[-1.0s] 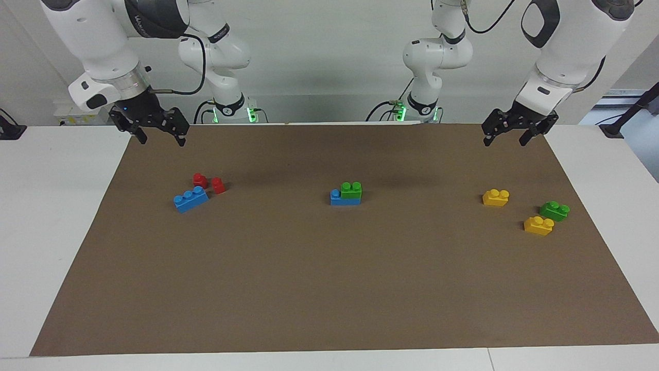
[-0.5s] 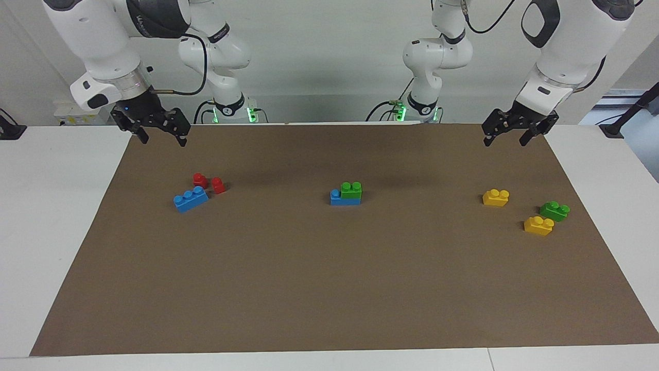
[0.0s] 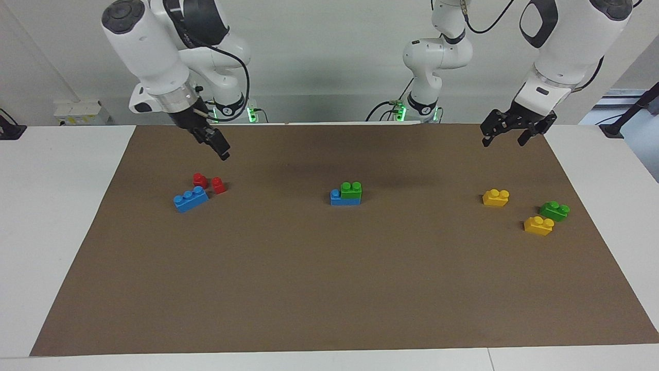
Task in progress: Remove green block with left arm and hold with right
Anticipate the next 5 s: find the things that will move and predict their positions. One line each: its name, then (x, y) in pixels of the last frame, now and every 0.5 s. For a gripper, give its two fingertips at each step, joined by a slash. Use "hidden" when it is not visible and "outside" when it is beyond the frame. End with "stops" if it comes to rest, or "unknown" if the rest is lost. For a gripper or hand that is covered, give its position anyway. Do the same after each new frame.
green block: (351, 191) (351, 191) (351, 191) (351, 191) (351, 191) (351, 191) (351, 192) (351, 193) (352, 192) (375, 184) (440, 183)
blue block: (346, 198) (346, 198) (346, 198) (346, 198) (346, 198) (346, 198) (345, 199) (345, 200) (346, 201) (345, 202) (271, 209)
robot's left gripper: (488, 144)/(520, 143) (451, 154)/(474, 140) (400, 165)/(408, 143) (376, 185)/(370, 163) (369, 198)/(361, 177) (363, 204)/(354, 183) (363, 204)/(354, 184) (360, 203)/(354, 189) (357, 200)/(354, 192) (388, 187)/(385, 179) (450, 189)/(448, 181)
robot's right gripper: (203, 142)/(225, 157) (266, 158)/(273, 181) (304, 170)/(308, 195) (323, 179)/(327, 201) (332, 186)/(334, 207) (333, 191)/(335, 210) (335, 198)/(335, 206) (335, 198)/(335, 206) (334, 199)/(335, 207) (335, 200)/(336, 208) (263, 208)/(264, 218)

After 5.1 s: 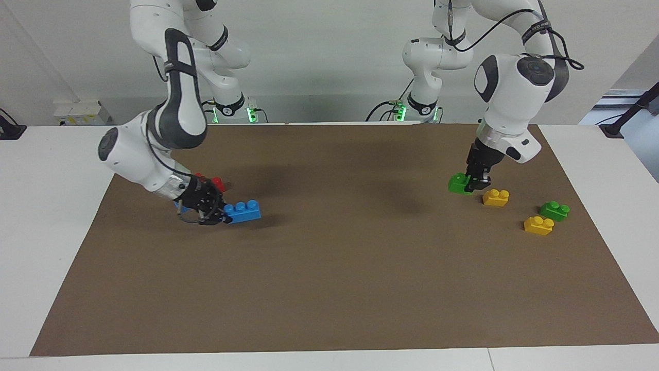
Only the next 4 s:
green block: (461, 183) (494, 210) (488, 231) (483, 238) stops
blue block: (242, 211) (220, 215) stops
robot's left gripper: (467, 191)/(466, 182) (502, 217)/(501, 208) (496, 237)/(496, 228) (490, 246)/(491, 237) (492, 252)/(493, 229) (501, 230)/(509, 208) (506, 184)/(529, 171) (495, 145)/(525, 139) (492, 139)/(523, 136)
robot's right gripper: (232, 212)/(233, 221) (210, 215)/(210, 224) (213, 218)/(212, 227) (211, 209)/(210, 232) (183, 187)/(195, 205) (139, 146)/(172, 150) (134, 143)/(170, 145) stops

